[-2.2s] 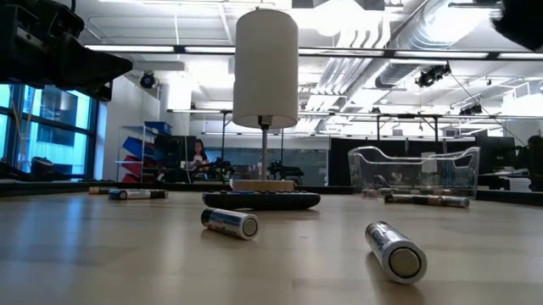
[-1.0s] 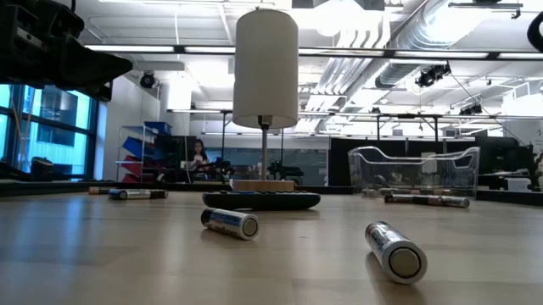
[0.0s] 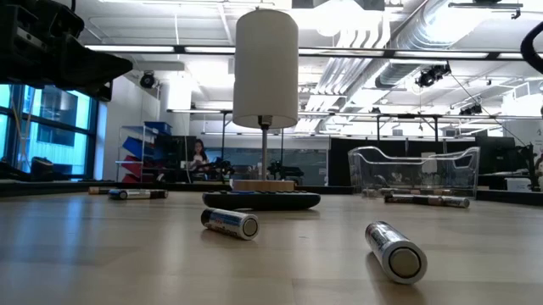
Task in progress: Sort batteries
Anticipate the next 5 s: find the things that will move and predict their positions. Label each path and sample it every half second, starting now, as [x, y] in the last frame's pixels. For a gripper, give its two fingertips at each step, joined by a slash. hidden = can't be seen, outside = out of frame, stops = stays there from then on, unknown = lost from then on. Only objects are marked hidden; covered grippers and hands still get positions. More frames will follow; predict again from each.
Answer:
black and copper battery: [428, 200] [428, 200] [428, 200] [428, 200] [428, 200] [428, 200] [428, 200] [428, 200] [411, 177] [388, 167] [378, 192]
silver battery: [452, 202] [452, 202] [452, 202] [452, 202] [452, 202] [452, 202] [452, 202] [452, 202] [469, 201] [491, 200] [497, 198]
robot's right gripper: outside outside [429, 116]/[433, 119] [399, 130]/[402, 131] [376, 138]/[394, 146] [400, 133]/[416, 143] [410, 177]/[427, 182] [419, 198]/[433, 200] [430, 206]/[432, 205] [370, 122]/[373, 122] [366, 140]/[381, 141]

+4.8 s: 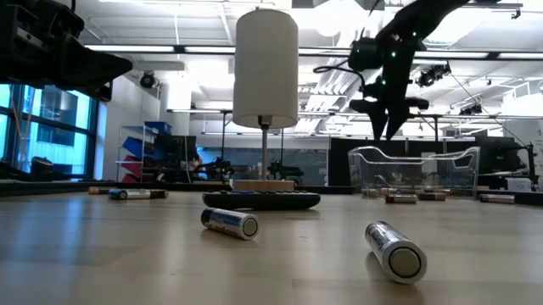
black and copper battery: [381, 180] [378, 192] stops
blue battery: [121, 192] [121, 192] [121, 192] [121, 192] [121, 192] [121, 192] [121, 192] [121, 192] [121, 192] [121, 192] [129, 178]
robot's left gripper: [130, 66]/[130, 66] [130, 66]/[130, 66] [130, 66]/[130, 66] [130, 66]/[130, 66] [130, 66]/[130, 66] [130, 64]/[130, 64] [132, 55]/[132, 55] [129, 103]/[129, 103] [108, 167]/[109, 168] [115, 184]/[123, 188] [117, 201]/[119, 202]
robot's right gripper: [377, 141]/[387, 141] [289, 92]/[301, 105] [176, 92]/[187, 110] [139, 120]/[149, 136] [220, 94]/[222, 103] [289, 29]/[289, 29] [400, 62]/[400, 62] [359, 89]/[359, 89] [356, 93]/[356, 93] stops

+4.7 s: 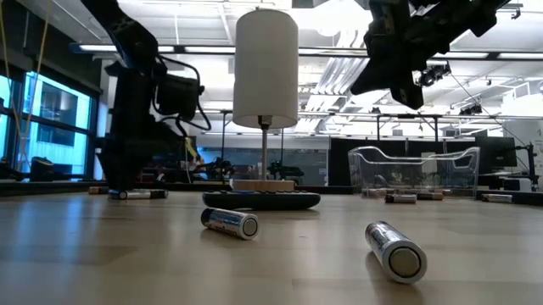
blue battery: [121, 192] [135, 168] [184, 138] [308, 98] [367, 122] [384, 190] [397, 191] stops
robot's left gripper: [117, 194]/[125, 198] [119, 191]/[120, 191] [191, 121]/[192, 120] [313, 98]/[315, 96] [369, 118]/[371, 116] [367, 114]/[381, 108] [283, 74]/[293, 66] [118, 145]/[128, 148] [104, 162]/[109, 168] [100, 181]/[105, 185] [92, 193]/[93, 194]
robot's right gripper: [353, 93]/[353, 93] [352, 92]/[352, 92] outside outside outside outside outside outside outside outside outside

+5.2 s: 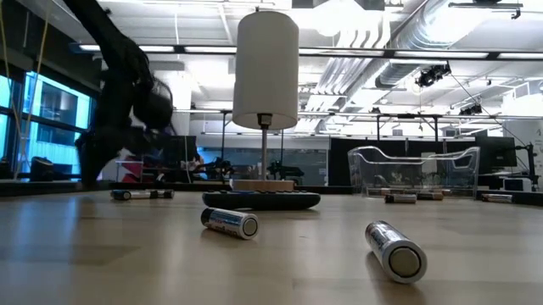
black and copper battery: [95, 186] [140, 128] [283, 91] [319, 128] [356, 164] [386, 192] stops
blue and silver battery: [120, 195] [120, 195] [120, 195] [120, 195] [120, 195] [120, 195] [120, 195] [120, 195] [120, 195] [120, 195] [160, 164]
robot's left gripper: [86, 184]/[87, 184] [110, 127]/[111, 125] [283, 101]/[284, 98] [385, 101]/[387, 100] [360, 113]/[371, 107] [330, 38]/[335, 19] [213, 96]/[215, 83] [145, 146]/[137, 146] [134, 177]/[115, 179] [134, 193]/[112, 195] [123, 197]/[120, 197]

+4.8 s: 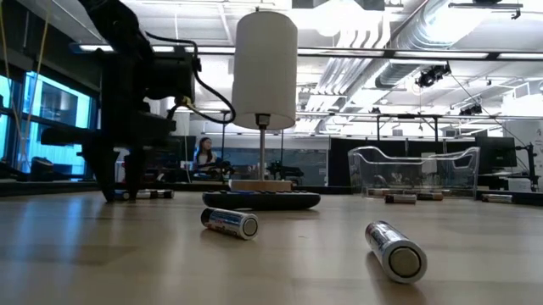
silver and black battery: [400, 198] [400, 198] [400, 198] [400, 198] [400, 198] [400, 198] [400, 198] [400, 198] [402, 198] [398, 172] [398, 133]
blue and silver battery: [120, 195] [219, 117] [294, 54] [364, 89] [378, 167] [379, 190] stops
robot's left gripper: [124, 205]/[107, 207] [189, 140]/[187, 140] [298, 38]/[298, 38] [376, 73]/[377, 72] [370, 99]/[382, 97] [306, 31]/[310, 17] outside outside outside outside outside
robot's right gripper: outside outside outside outside outside outside [382, 92]/[380, 98] [393, 170]/[388, 169] [396, 199]/[392, 195] [408, 197]/[407, 197] [378, 120]/[380, 120]

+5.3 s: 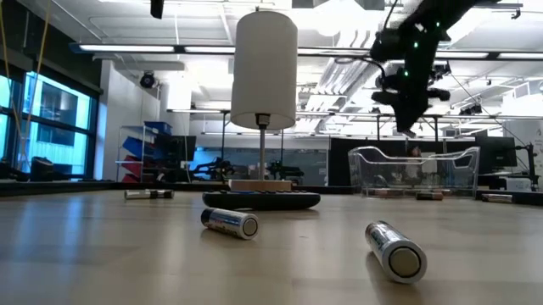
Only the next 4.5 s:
black and copper battery: [429, 196] [429, 196] [429, 196] [435, 197] [442, 198] [457, 200] [472, 201] [483, 203] [491, 204] [495, 204]
silver and black battery: [407, 132] [435, 192] [441, 193] stops
robot's right gripper: [400, 132]/[405, 132] [382, 122]/[394, 127] [417, 127]/[432, 127] [427, 175]/[442, 174] [439, 191]/[455, 188] [416, 188]/[432, 187] [425, 181]/[440, 180] [422, 180]/[437, 180] [417, 179]/[446, 178] [423, 180]/[453, 177]

